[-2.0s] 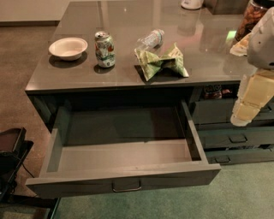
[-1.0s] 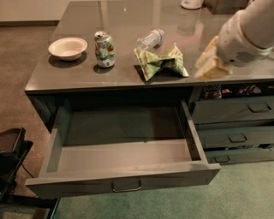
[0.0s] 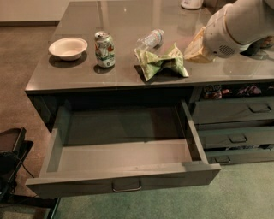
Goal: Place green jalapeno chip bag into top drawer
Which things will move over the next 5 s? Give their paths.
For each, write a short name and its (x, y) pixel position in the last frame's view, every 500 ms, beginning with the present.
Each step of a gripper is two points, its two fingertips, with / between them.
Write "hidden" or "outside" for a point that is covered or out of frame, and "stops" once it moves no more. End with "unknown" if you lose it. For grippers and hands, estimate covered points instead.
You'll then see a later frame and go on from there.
green jalapeno chip bag: (161, 63) (161, 63) (161, 63) (161, 63) (161, 63) (161, 63) (161, 63) (161, 63) (158, 56) (155, 51) (158, 57)
robot gripper with yellow fingers: (186, 59)/(185, 56) (177, 59)/(177, 55) (169, 60)/(168, 56) (170, 78)/(168, 35) (166, 83)/(163, 28) (159, 81)/(156, 28) (158, 80)/(153, 30) (159, 75)/(155, 36) (157, 62)/(155, 41) (156, 50)/(155, 44) (158, 55)/(157, 49)

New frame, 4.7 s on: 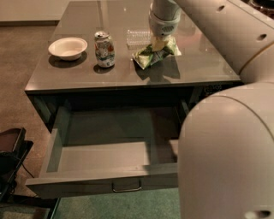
green jalapeno chip bag: (156, 53) (160, 57) (165, 56) (173, 58) (176, 66) (176, 73) (174, 88) (168, 103) (164, 110) (159, 114) (150, 115)
robot gripper with yellow fingers: (156, 50)/(155, 45) (160, 54)/(159, 49) (165, 53)/(164, 48) (174, 54)/(173, 49) (177, 62)/(176, 58) (178, 69)/(177, 64) (177, 83)/(176, 79) (172, 99)/(171, 95) (168, 106)/(168, 102) (162, 110)/(162, 106) (153, 113)/(153, 109)

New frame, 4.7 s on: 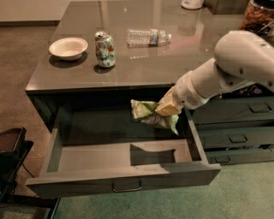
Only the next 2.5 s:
green jalapeno chip bag: (155, 115) (148, 116) (144, 118) (144, 122) (146, 125) (145, 127)
robot gripper with yellow fingers: (158, 112)/(158, 108) (150, 114)/(151, 110) (147, 117)/(148, 113) (147, 120)/(148, 116) (148, 124)/(149, 119) (147, 125)/(147, 119)

